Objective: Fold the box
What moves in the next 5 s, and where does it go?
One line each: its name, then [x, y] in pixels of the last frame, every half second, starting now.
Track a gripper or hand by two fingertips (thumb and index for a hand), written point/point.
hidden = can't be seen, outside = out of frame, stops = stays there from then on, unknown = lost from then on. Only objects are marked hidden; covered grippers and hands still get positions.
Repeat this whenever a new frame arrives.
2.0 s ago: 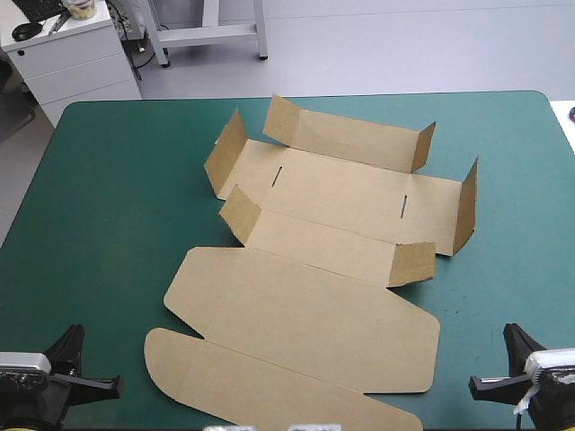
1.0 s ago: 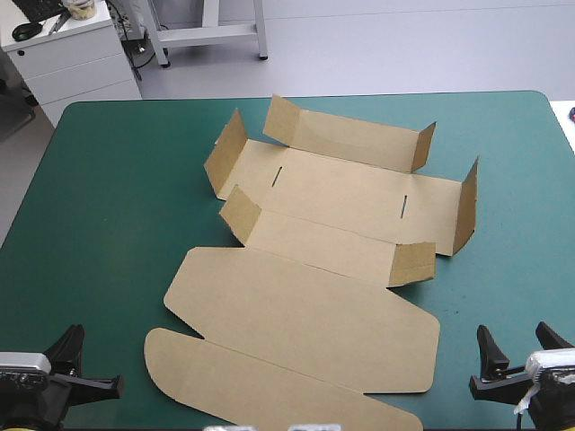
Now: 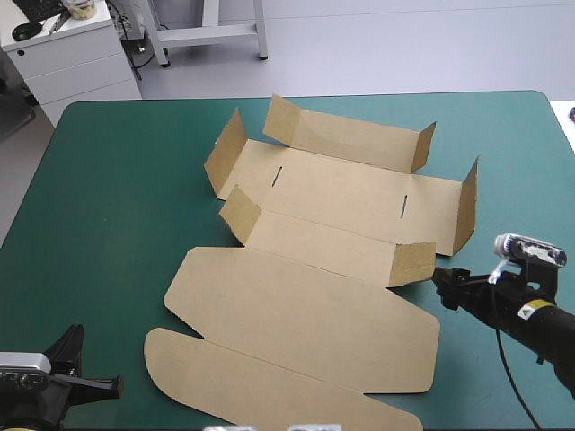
brown cardboard box: [320, 268] [320, 268] [320, 268] [322, 269] [328, 271] [325, 270] [316, 277] [306, 290] [303, 295] stops
right gripper: [437, 269]/[467, 274] [425, 265]/[446, 267] [413, 260]/[425, 260] [405, 255]/[411, 253] [408, 248]/[414, 246] [382, 232]/[387, 229] [348, 225]/[352, 221] [319, 226]/[321, 221] [302, 224]/[302, 219] [298, 217]/[305, 199] [296, 183]/[315, 160]

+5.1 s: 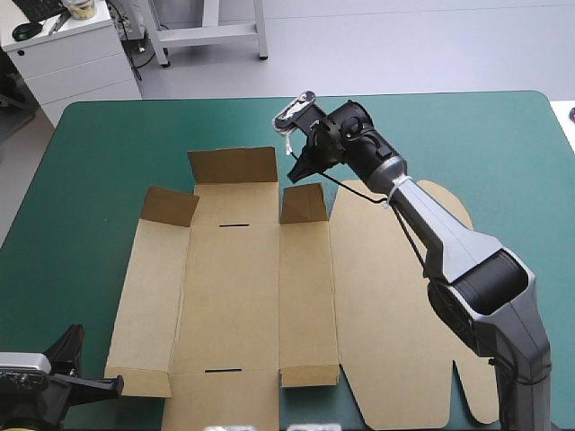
left gripper: [74, 326]/[81, 326] [47, 325]/[106, 326] [45, 323]/[112, 324] [61, 294]/[125, 297] [70, 296]/[123, 308] [78, 298]/[121, 319] [89, 297]/[123, 323] [104, 294]/[129, 318] [119, 290]/[134, 313] [128, 295]/[139, 313] [162, 321]/[168, 329]
right gripper: [296, 173]/[317, 151] [311, 159]/[349, 136] [337, 184]/[385, 161] [402, 237]/[459, 222] [413, 263]/[470, 245] [423, 289]/[481, 269] [429, 305]/[487, 283] stops
human hand: outside outside outside outside outside outside [8, 4]/[17, 7] [15, 11]/[27, 13] [23, 17]/[37, 19] [23, 17]/[38, 19] [14, 9]/[27, 9]

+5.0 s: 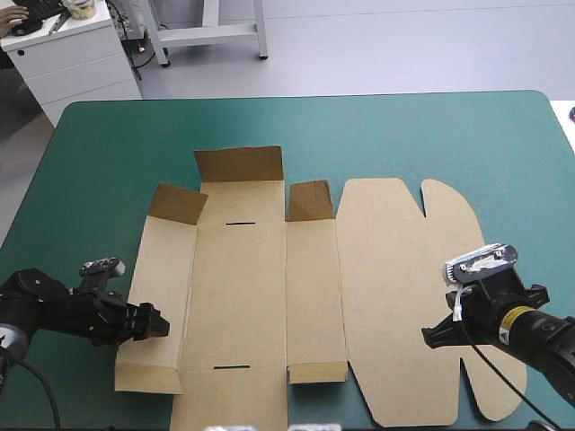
brown cardboard box: [312, 293] [328, 289] [324, 290] [311, 287] [297, 284] [307, 285] [314, 278] [318, 283] stops
left gripper: [162, 321]/[168, 330] [165, 317]/[170, 323] [162, 307]/[166, 314] [179, 253]/[183, 259] [197, 196]/[200, 202] [221, 176]/[224, 181] [247, 183]/[248, 189] [251, 213]/[251, 219] stops
right gripper: [429, 308]/[485, 284] [429, 309]/[485, 285] [448, 298]/[468, 291] [448, 300]/[463, 294] [448, 302]/[458, 298] [448, 303]/[457, 299] [448, 303]/[457, 300] [448, 303]/[457, 300] [448, 303]/[457, 300] [446, 302]/[455, 300] [441, 302]/[450, 300]

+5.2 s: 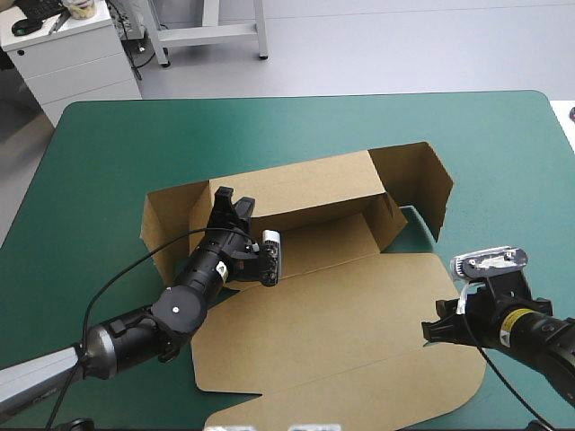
brown cardboard box: [317, 285] [317, 285] [318, 286] [318, 299] [308, 317] [328, 310] [328, 308] [327, 307] stops
left gripper: [251, 215]/[251, 222] [251, 215]/[251, 222] [253, 217]/[253, 224] [254, 238]/[254, 244] [241, 245]/[241, 251] [270, 232]/[270, 239] [269, 231]/[269, 237] stops
right gripper: [438, 302]/[447, 300] [438, 302]/[447, 300] [438, 302]/[447, 300] [439, 304]/[448, 302] [439, 304]/[448, 302] [440, 299]/[449, 297] [449, 235]/[458, 234] [447, 218]/[455, 218] [446, 200]/[452, 201] [444, 187]/[449, 188] [431, 215]/[435, 218]

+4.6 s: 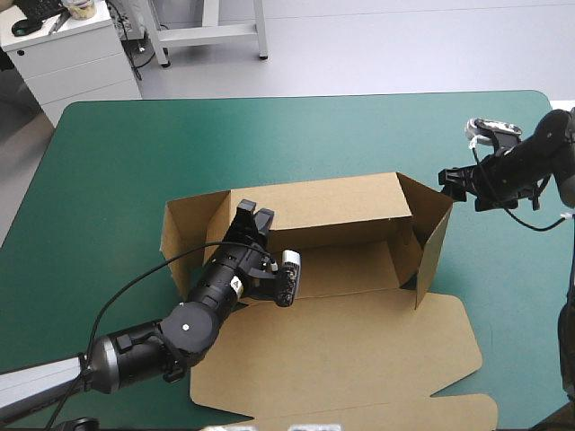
brown cardboard box: [324, 306] [323, 306] [322, 306] [306, 307] [305, 308] [304, 309] [302, 309] [300, 308] [302, 305] [308, 298] [314, 291]
left gripper: [266, 228]/[265, 234] [266, 228]/[265, 234] [265, 227]/[264, 233] [259, 224]/[258, 231] [260, 224]/[259, 231] [261, 224]/[260, 231] [260, 223]/[259, 229] [258, 221]/[258, 227] [261, 227]/[260, 241] [269, 243]/[267, 273] [277, 259]/[275, 305]
right gripper: [443, 191]/[448, 193] [429, 219]/[432, 222] [410, 237]/[412, 243] [401, 245]/[402, 252] [399, 253]/[401, 259] [397, 259]/[400, 266] [390, 252]/[395, 256] [384, 245]/[391, 246] [382, 236]/[389, 235] [383, 224]/[390, 222] [384, 211]/[391, 209]

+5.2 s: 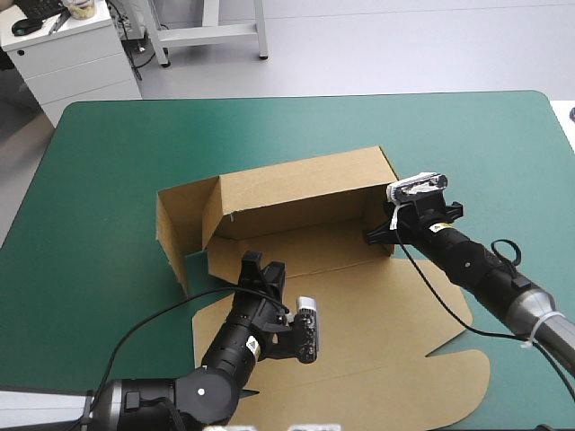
brown cardboard box: [316, 289] [314, 290] [313, 291] [311, 292] [319, 295] [328, 302] [327, 308] stops
left gripper: [279, 264]/[277, 314] [213, 230]/[213, 263] [147, 196]/[148, 212] [118, 199]/[121, 210] [114, 212]/[118, 227] [112, 209]/[116, 225] [111, 207]/[114, 224] [110, 205]/[114, 223] [109, 203]/[113, 223] stops
right gripper: [385, 207]/[392, 206] [382, 208]/[389, 206] [379, 209]/[386, 207] [380, 209]/[387, 207] [394, 204]/[402, 203] [408, 212]/[416, 211] [401, 225]/[409, 225] [393, 217]/[414, 214] [390, 209]/[428, 204] [394, 222]/[422, 218] [397, 234]/[417, 232]

